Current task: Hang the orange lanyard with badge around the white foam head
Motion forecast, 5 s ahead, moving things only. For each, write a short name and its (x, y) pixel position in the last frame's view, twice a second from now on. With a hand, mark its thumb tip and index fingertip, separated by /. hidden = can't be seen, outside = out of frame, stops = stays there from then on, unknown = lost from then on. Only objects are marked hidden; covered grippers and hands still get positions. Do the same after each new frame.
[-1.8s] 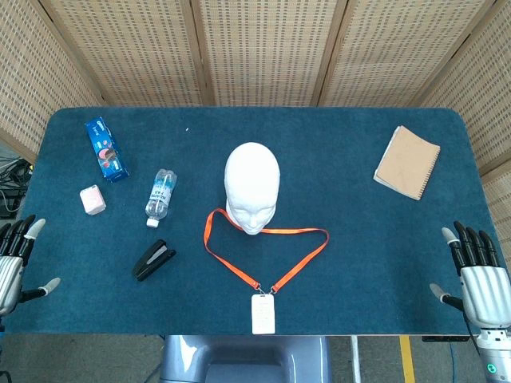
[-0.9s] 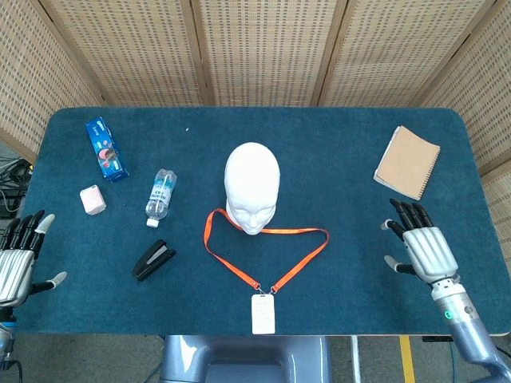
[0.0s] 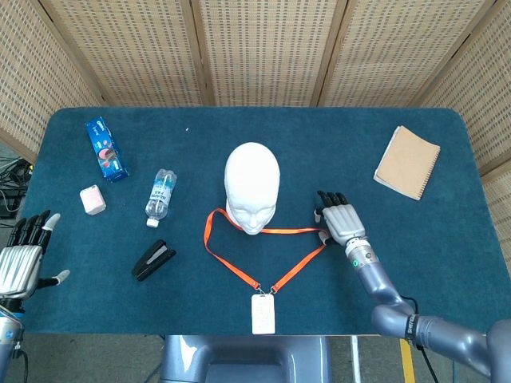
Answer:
left robot hand: (69, 271)/(59, 214) (69, 271)/(60, 214) (71, 271)/(61, 215) (116, 245)/(122, 193) (176, 221)/(184, 193) (200, 214)/(206, 197) (211, 216)/(215, 201) (216, 214)/(219, 204) (215, 211)/(217, 206) (214, 210)/(215, 207) (211, 213)/(212, 211)
right robot hand: (320, 233)/(317, 221) (316, 234)/(315, 226) (314, 233)/(314, 228) stops

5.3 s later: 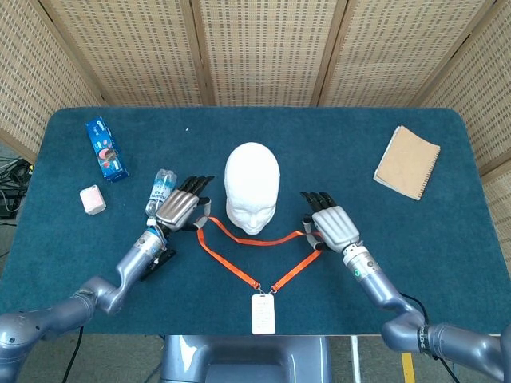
orange lanyard with badge: (260, 274) (257, 278) (254, 269) (252, 214) (254, 193) (257, 186) (259, 194) (259, 203) stops
left robot hand: (206, 219)/(208, 215) (201, 226)/(204, 223) (202, 212)/(204, 209) (193, 173)/(194, 169) (196, 143)/(197, 139) (197, 139)/(195, 117) (194, 149)/(189, 94) (175, 165)/(167, 103) (114, 204)/(105, 143) (83, 233)/(68, 173) (86, 233)/(72, 174)
right robot hand: (308, 235)/(308, 232) (298, 239)/(298, 236) (294, 230)/(293, 226) (299, 192)/(300, 188) (307, 154)/(309, 150) (310, 139)/(315, 125) (315, 148)/(329, 106) (347, 159)/(364, 101) (376, 204)/(370, 168) (318, 249)/(300, 222) (299, 255)/(283, 234)

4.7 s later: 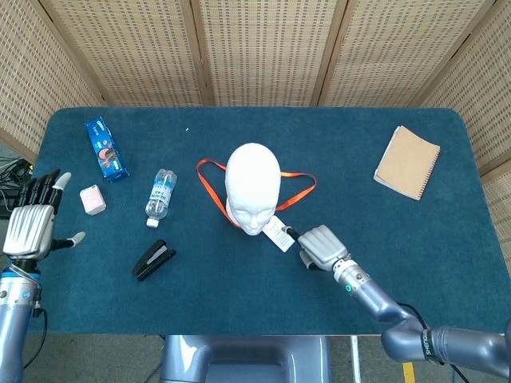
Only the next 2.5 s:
orange lanyard with badge: (259, 203) (259, 203) (257, 208) (257, 216) (258, 231) (257, 248)
right robot hand: (302, 253)/(283, 229) (297, 257)/(283, 237) (295, 261)/(283, 243) (300, 272)/(285, 255) (301, 301)/(283, 288) (295, 322)/(277, 313)

